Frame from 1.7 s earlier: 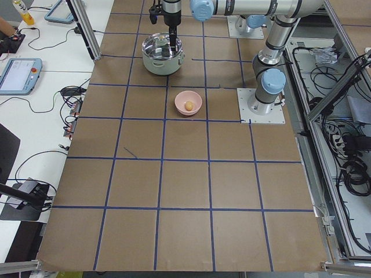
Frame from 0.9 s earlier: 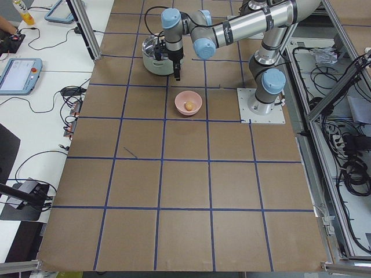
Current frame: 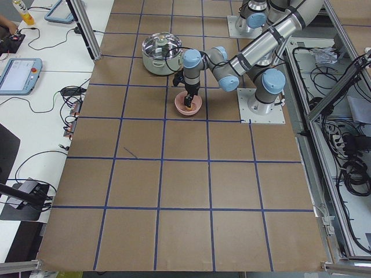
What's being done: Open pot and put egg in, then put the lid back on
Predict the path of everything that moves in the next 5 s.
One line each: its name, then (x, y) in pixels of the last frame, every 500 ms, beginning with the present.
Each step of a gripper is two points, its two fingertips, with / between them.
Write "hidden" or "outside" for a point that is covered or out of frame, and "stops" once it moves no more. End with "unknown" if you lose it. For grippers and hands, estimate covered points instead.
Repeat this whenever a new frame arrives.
robot's left gripper: (190, 107)/(196, 96) (188, 109)/(195, 98) (188, 109)/(196, 99) (183, 110)/(194, 102) (181, 112)/(193, 105) (181, 111)/(193, 104) (181, 109)/(193, 102) (182, 110)/(193, 102) (183, 111)/(194, 103) (183, 111)/(193, 103) (184, 110)/(191, 106)
robot's right gripper: outside outside outside outside outside outside outside outside (160, 2)/outside (157, 4)/outside (157, 18)/(157, 9)

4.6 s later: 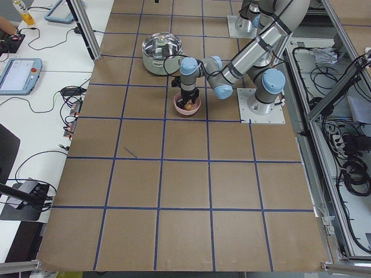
brown egg: (188, 106) (188, 106) (186, 105) (183, 103) (180, 100) (177, 96) (174, 88) (170, 74) (165, 59) (162, 52) (161, 54)
glass pot lid: (162, 45) (162, 45) (162, 45) (162, 45) (162, 45) (161, 41) (163, 35) (170, 25) (178, 14) (182, 8) (182, 8)
robot's left gripper: (183, 111)/(193, 104) (184, 110)/(190, 106) (184, 110)/(189, 106) (180, 107)/(186, 103) (176, 103)/(182, 99) (175, 100)/(180, 95) (172, 96)/(176, 90) (166, 81)/(170, 75) (162, 62)/(163, 56) (160, 54)/(160, 48) (160, 56)/(160, 50)
robot's right gripper: (157, 5)/outside (156, 20)/(156, 11) (156, 34)/(156, 26) (158, 44)/(159, 37) (161, 44)/(161, 38) (162, 44)/(162, 39) (162, 30)/(162, 25) outside outside stops

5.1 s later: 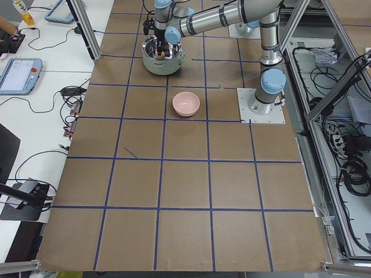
glass pot lid: (182, 8) (182, 8) (178, 12) (171, 19) (165, 27) (164, 38) (163, 42) stops
robot's left gripper: (159, 56)/(160, 50) (157, 55)/(157, 45) (165, 58)/(165, 46) (170, 51)/(170, 39) (172, 48)/(173, 36) (184, 38)/(184, 26) (183, 36)/(182, 24) (177, 35)/(177, 23) (177, 42)/(177, 30) (178, 47)/(178, 35) (178, 45)/(177, 33)
robot's right gripper: outside outside outside outside (165, 25)/(164, 20) (165, 37)/(164, 32) (163, 42)/(163, 37) stops

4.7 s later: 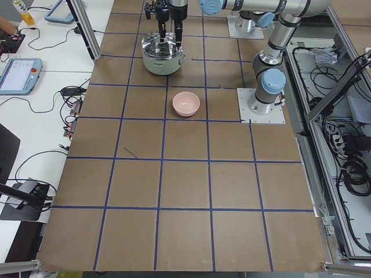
robot's right gripper: (162, 42)/(161, 38) (162, 42)/(161, 37) (161, 43)/(160, 38) (161, 43)/(160, 38) (161, 43)/(161, 39) (161, 44)/(161, 39) (162, 42)/(161, 35) (168, 19)/(166, 12) outside outside outside

